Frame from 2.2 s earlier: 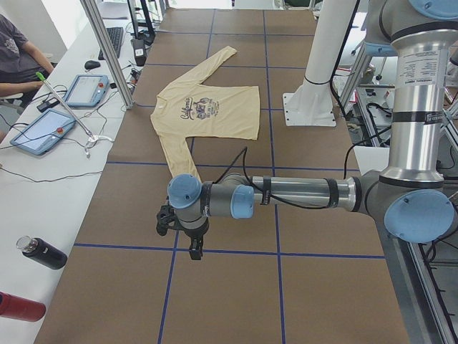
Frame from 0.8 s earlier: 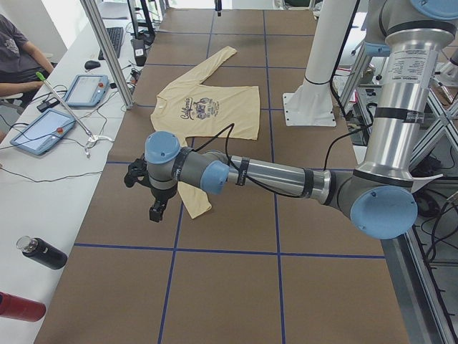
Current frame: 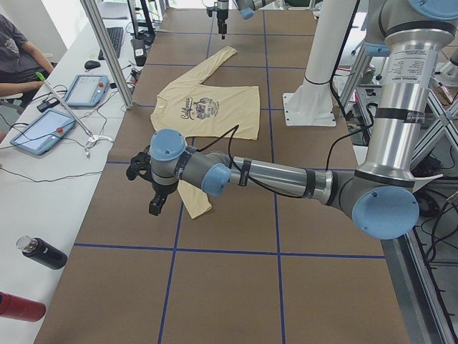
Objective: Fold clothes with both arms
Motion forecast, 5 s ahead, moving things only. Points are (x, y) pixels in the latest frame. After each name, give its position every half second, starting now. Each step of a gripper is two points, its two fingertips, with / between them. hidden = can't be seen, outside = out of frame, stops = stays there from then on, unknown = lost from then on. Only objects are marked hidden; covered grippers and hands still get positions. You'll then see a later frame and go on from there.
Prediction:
robot's left gripper: (158, 211)/(170, 190) (158, 211)/(170, 190) (158, 211)/(170, 190) (158, 211)/(171, 189) (160, 210)/(172, 188) (160, 210)/(172, 188) (160, 211)/(172, 189) (162, 211)/(174, 188) (164, 210)/(175, 188) (165, 213)/(175, 190) (165, 219)/(174, 196)
robot's right gripper: (223, 40)/(221, 34) (229, 47)/(225, 42) (230, 50)/(226, 45) (231, 50)/(228, 45) (231, 50)/(229, 46) (230, 50)/(229, 49) (227, 46)/(227, 46) (217, 41)/(217, 41) (200, 40)/(200, 40) (183, 45)/(183, 45) (176, 71)/(176, 71)

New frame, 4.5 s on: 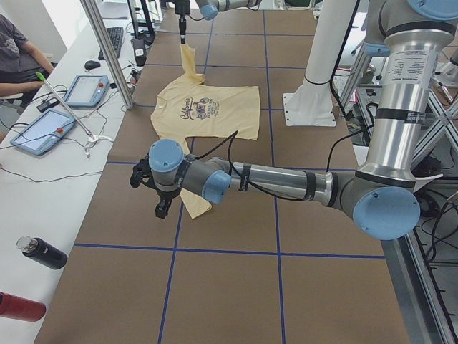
robot's left gripper: (165, 213)/(175, 190) (165, 219)/(174, 196) (164, 219)/(174, 196) (163, 222)/(172, 199) (158, 224)/(167, 201) (157, 223)/(166, 200) (158, 213)/(165, 190) (176, 198)/(179, 179) (190, 210)/(191, 193) (196, 218)/(197, 202) (198, 220)/(199, 206)
robot's right gripper: (184, 44)/(184, 44) (176, 70)/(176, 70) (179, 90)/(179, 90) (179, 101)/(179, 101) (178, 107)/(178, 105) (177, 107)/(179, 100) (180, 104)/(183, 97) (189, 88)/(192, 79) (199, 62)/(199, 54) (201, 57)/(201, 48) (201, 56)/(201, 48)

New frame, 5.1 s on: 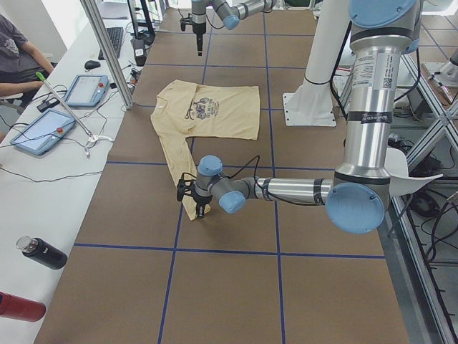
yellow long-sleeve shirt: (199, 123) (199, 123) (199, 120) (199, 118) (201, 113) (203, 108) stops
robot's left gripper: (198, 218)/(199, 208) (199, 208)/(199, 206) (201, 185)/(201, 184) (181, 137)/(181, 136) (182, 85)/(182, 85) (196, 60)/(196, 59) (199, 67)/(199, 66) (201, 77)/(201, 77) (212, 79)/(212, 79) (214, 85)/(214, 80) (215, 87)/(215, 72)
robot's right gripper: (201, 56)/(200, 48) (201, 56)/(201, 48) (205, 54)/(205, 46) (213, 52)/(213, 44) (219, 51)/(218, 42) (219, 51)/(219, 43) (220, 53)/(219, 44) (220, 55)/(219, 46) (220, 56)/(219, 48) stops

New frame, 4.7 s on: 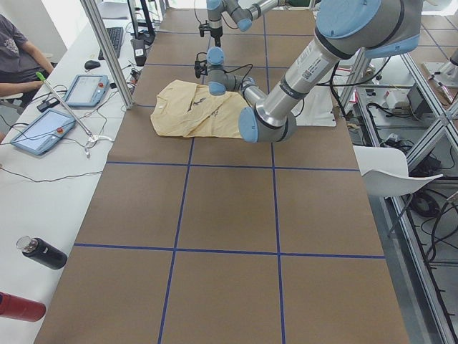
robot's left gripper: (215, 85)/(214, 75) (215, 92)/(215, 77) (217, 104)/(216, 88) (219, 111)/(218, 95) (219, 112)/(218, 96) (219, 112)/(218, 96) (220, 114)/(219, 98) (220, 115)/(219, 99) (220, 116)/(219, 100) (220, 117)/(219, 102) (230, 127)/(228, 112)
robot's right gripper: (220, 57)/(219, 49) (221, 61)/(221, 54) (238, 73)/(238, 66) (257, 86)/(257, 78) (261, 91)/(261, 83) (257, 91)/(257, 82) (258, 91)/(258, 83) (258, 92)/(259, 86) (258, 89)/(258, 88) (255, 86)/(255, 86) (254, 84)/(254, 84)

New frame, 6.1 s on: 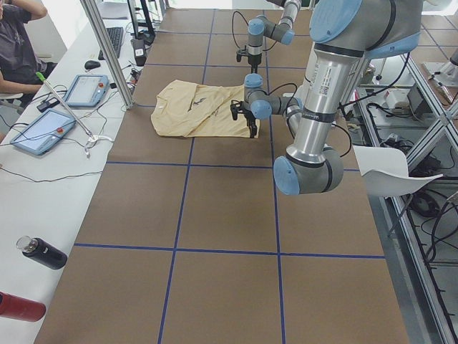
robot's left gripper: (252, 137)/(249, 127) (254, 139)/(251, 129) (254, 136)/(253, 132) (257, 129)/(257, 128) (260, 125)/(260, 125) (273, 126)/(273, 125) (261, 122)/(261, 121) (228, 117)/(228, 117) (206, 116)/(206, 115) (196, 120)/(196, 119) (182, 127)/(182, 126)
robot's right gripper: (254, 84)/(254, 84) (253, 82)/(253, 82) (252, 81)/(252, 81) (251, 81)/(251, 80) (254, 76)/(254, 76) (270, 70)/(270, 70) (259, 65)/(259, 65) (235, 57)/(235, 57) (209, 54)/(209, 54) (193, 60)/(193, 60) (188, 67)/(188, 67)

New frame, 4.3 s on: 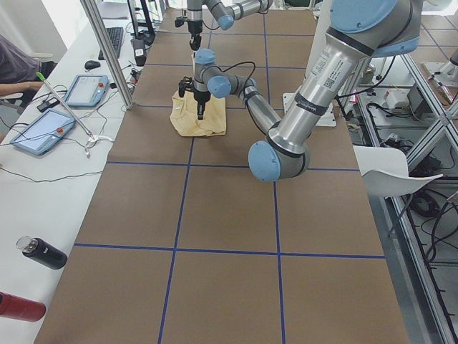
robot's left gripper: (200, 119)/(200, 119) (184, 125)/(185, 124) (179, 123)/(179, 123) (180, 124)/(180, 123) (178, 127)/(178, 126) (178, 124)/(178, 124) (178, 125)/(178, 124) (177, 128)/(177, 123) (176, 130)/(177, 117) (180, 124)/(181, 111) (183, 120)/(184, 106)
robot's right gripper: (197, 57)/(197, 57) (189, 66)/(189, 66) (188, 70)/(188, 70) (190, 74)/(190, 74) (188, 75)/(188, 75) (187, 78)/(187, 78) (187, 78)/(187, 78) (187, 78)/(187, 78) (187, 79)/(189, 76) (196, 77)/(199, 71) (212, 84)/(214, 77)

